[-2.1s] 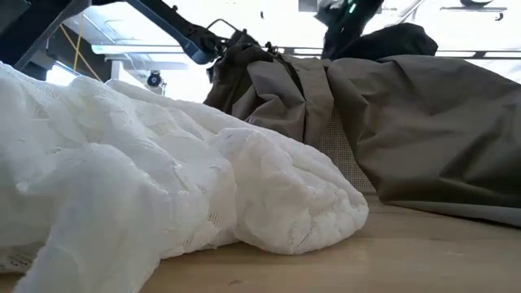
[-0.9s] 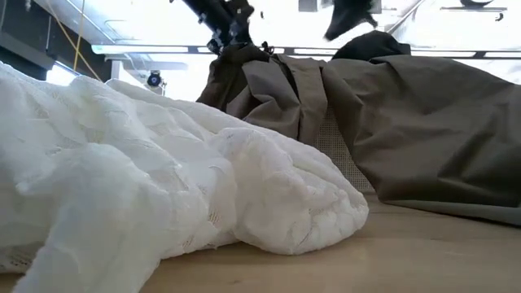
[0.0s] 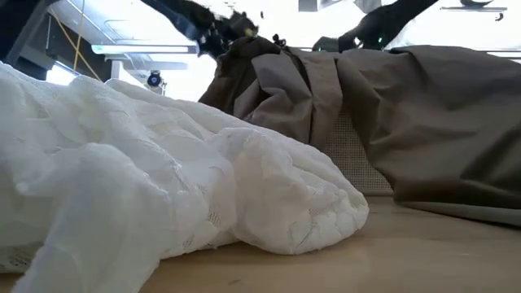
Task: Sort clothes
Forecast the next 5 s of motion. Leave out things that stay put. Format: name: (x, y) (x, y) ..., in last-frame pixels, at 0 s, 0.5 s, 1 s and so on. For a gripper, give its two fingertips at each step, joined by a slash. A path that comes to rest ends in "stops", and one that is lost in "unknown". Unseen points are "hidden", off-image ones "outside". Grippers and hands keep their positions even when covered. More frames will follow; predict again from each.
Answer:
olive-brown jacket: (383, 126) (386, 127) (386, 127) (386, 127) (386, 127) (386, 127) (383, 127) (370, 130) (334, 130) (358, 129) (322, 114)
white perforated basket: (358, 126) (358, 126) (358, 126) (358, 126) (358, 126) (358, 126) (358, 126) (355, 127) (345, 127) (355, 127) (365, 127)
robot's left gripper: (279, 103)/(281, 102) (252, 50)/(254, 49) (246, 55)/(248, 55) (238, 62)/(240, 62) (235, 62)/(237, 63) (199, 62)/(200, 64) (157, 89)/(158, 90) (177, 123)/(179, 123) (237, 129)/(238, 127) (306, 116)/(308, 113) (323, 82)/(326, 79)
robot's right gripper: (323, 156)/(326, 156) (331, 72)/(334, 74) (297, 98)/(301, 99) (310, 171)/(313, 171) (310, 117)/(312, 118) (380, 24)/(381, 27) outside (499, 196)/(510, 201) (348, 119)/(356, 137) (318, 93)/(320, 116) (275, 86)/(276, 89)

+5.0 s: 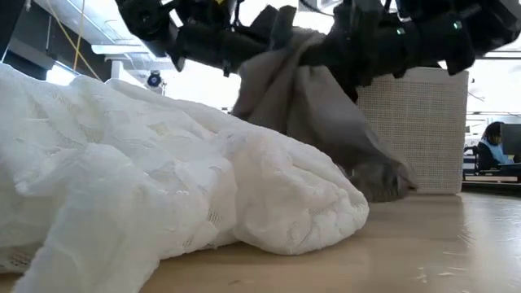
olive-brown jacket: (322, 114) (325, 59) hidden hidden hidden (357, 73) (357, 74) (357, 76) (357, 77) hidden hidden
robot's left gripper: (323, 82)/(326, 79) (258, 40)/(259, 37) (211, 41)/(213, 41) (204, 50)/(206, 50) (201, 49)/(203, 49) (199, 48)/(200, 48) (198, 48)/(200, 48) (199, 48)/(200, 48) (199, 48)/(200, 48) (196, 51)/(197, 51) (189, 66)/(191, 66)
robot's right gripper: (275, 86)/(276, 89) outside (323, 27)/(323, 27) (326, 178)/(326, 178) (333, 146)/(335, 146) (334, 61)/(340, 61) (315, 38)/(320, 44) (323, 33)/(333, 48) outside/(328, 14) (304, 4)/(306, 25) (288, 154)/(302, 164)

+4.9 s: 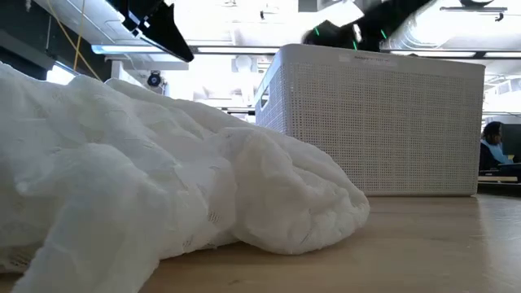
robot's left gripper: (192, 59)/(194, 59) (187, 68)/(189, 68) (187, 69)/(189, 69) (192, 63)/(194, 63) (193, 63)/(194, 63) (193, 62)/(194, 62) (193, 63)/(194, 63) (192, 63)/(194, 63) (192, 63)/(194, 63) (192, 63)/(193, 63) (183, 54)/(184, 53)
robot's right gripper: (287, 136)/(299, 144) (268, 125)/(281, 137) (313, 59)/(327, 59) (341, 127)/(351, 125) (330, 151)/(340, 151) (296, 63)/(304, 67) (294, 159)/(304, 161) (290, 102)/(299, 105) (297, 127)/(305, 129) (299, 117)/(307, 118) outside

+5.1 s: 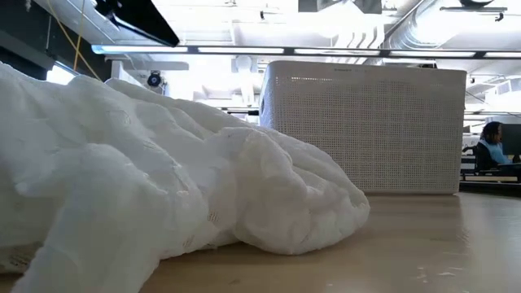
white lace garment: (155, 179) (155, 179) (154, 169) (150, 143) (188, 108) (288, 84) (387, 60) (427, 91) stops
robot's left gripper: (178, 43)/(179, 42) (172, 23)/(173, 21) (172, 23)/(173, 22) (172, 24)/(173, 23) (171, 25)/(172, 24) (169, 28)/(170, 27) stops
robot's right gripper: outside (189, 105)/(199, 133) (195, 165)/(195, 168) (185, 86)/(185, 87) outside outside outside (315, 85)/(315, 85) (308, 165)/(309, 164) (311, 69)/(316, 72) (397, 75)/(405, 76)

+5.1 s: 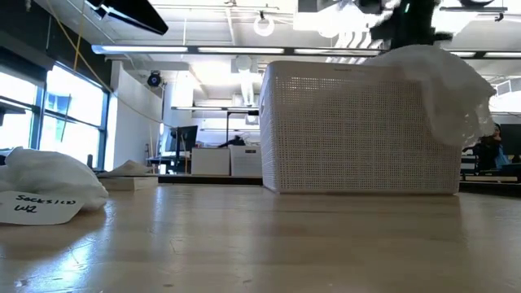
white socks with label: (47, 186) (47, 186) (47, 186) (47, 186) (47, 186) (47, 186) (47, 186) (54, 189) (108, 151) (182, 78) (174, 81)
white perforated basket: (362, 128) (356, 129) (349, 129) (349, 129) (355, 129) (364, 128) stops
robot's left gripper: (167, 30)/(168, 29) (166, 29)/(168, 28) (166, 30)/(168, 29) (166, 31)/(168, 30) (162, 35)/(164, 35) (161, 37)/(163, 36) (159, 41)/(156, 41) (87, 183)/(61, 188) (150, 151)/(148, 152) (207, 6)/(207, 5) (202, 9)/(201, 8)
robot's right gripper: (403, 95)/(411, 95) (309, 153)/(316, 154) (314, 117)/(320, 120) (296, 84)/(300, 87) (331, 178)/(336, 179) (316, 68)/(321, 72) (317, 13)/(316, 26) (323, 11)/(320, 27) (318, 22)/(316, 37) (235, 38)/(239, 47) (196, 17)/(201, 24)

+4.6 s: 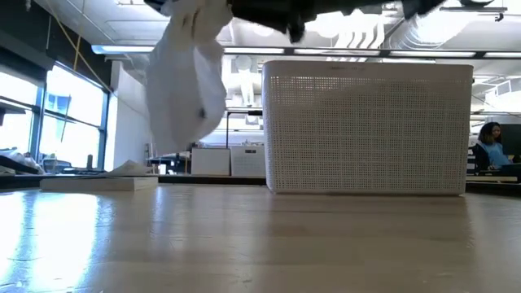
white socks with label: (186, 75) (171, 83) hidden hidden hidden hidden hidden hidden hidden hidden hidden
robot's left gripper: (207, 5)/(206, 4) (200, 12)/(199, 11) (173, 58)/(177, 61) (151, 89)/(157, 91) (149, 102)/(154, 104) (149, 102)/(155, 104) (149, 101)/(155, 103) (150, 101)/(156, 103) (152, 95)/(158, 95) (139, 29)/(143, 21) (144, 13)/(142, 5)
robot's right gripper: (219, 14)/(224, 24) (195, 25)/(198, 29) (259, 3)/(259, 3) (326, 5)/(326, 5) (358, 155)/(359, 154) (354, 90)/(359, 93) (304, 56)/(306, 60) (306, 146)/(309, 151) (312, 41)/(312, 50) outside outside

